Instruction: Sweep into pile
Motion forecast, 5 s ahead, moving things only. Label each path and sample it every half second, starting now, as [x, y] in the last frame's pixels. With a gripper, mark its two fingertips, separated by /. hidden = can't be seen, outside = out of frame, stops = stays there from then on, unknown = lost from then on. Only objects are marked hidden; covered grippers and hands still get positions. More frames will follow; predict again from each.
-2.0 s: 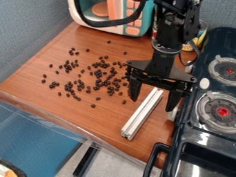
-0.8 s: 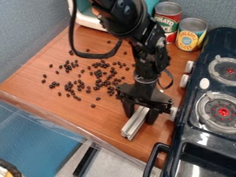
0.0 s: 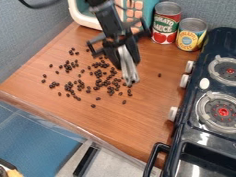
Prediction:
silver metal bar: [124, 56] [99, 58] [73, 86] [65, 93] [58, 99] [65, 87] [71, 76] [77, 67] [83, 59] [87, 60] [90, 60]
black beans: [93, 75] [93, 75] [93, 75] [93, 75] [93, 75] [94, 73] [95, 71] [97, 69] [98, 66] stops
black robot gripper: [120, 69]/[137, 64] [98, 73]/[112, 64] [71, 98]/[81, 89] [65, 103]/[74, 93] [59, 108]/[67, 98] [65, 96]/[73, 87] [72, 84]/[78, 75] [77, 74]/[84, 66] [83, 67]/[88, 59] [88, 68]/[93, 58] [92, 69]/[96, 59]

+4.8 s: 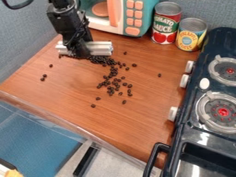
silver metal bar: [84, 48] [99, 77] [107, 95] [108, 94] [108, 94] [111, 79] [111, 73] [109, 69] [103, 65] [88, 55] [62, 71]
black beans: [98, 66] [98, 66] [98, 66] [98, 66] [98, 65] [99, 61] [99, 60] stops
black robot gripper: [86, 58]/[91, 48] [101, 87]/[104, 75] [110, 104]/[112, 92] [111, 103]/[112, 92] [111, 102]/[112, 91] [114, 86]/[114, 76] [113, 80]/[113, 71] [111, 77]/[111, 67] [105, 73]/[106, 63] [89, 64]/[95, 54] [62, 81]/[71, 71]

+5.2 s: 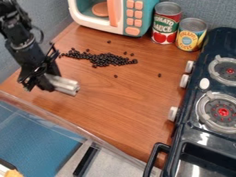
silver metal bar: [50, 80] [40, 79] [43, 72] [54, 66] [66, 63] [77, 59] [85, 45] [96, 36] [124, 53] [153, 70] [163, 73]
black robot gripper: [50, 91]/[59, 81] [40, 87]/[49, 78] [43, 81]/[52, 72] [55, 75]/[63, 66] [66, 71]/[74, 62] [77, 67]/[85, 58] [84, 53]/[92, 44] [93, 44]/[103, 35] [119, 60]/[131, 56] [145, 77]/[159, 77] [155, 80]/[170, 82]

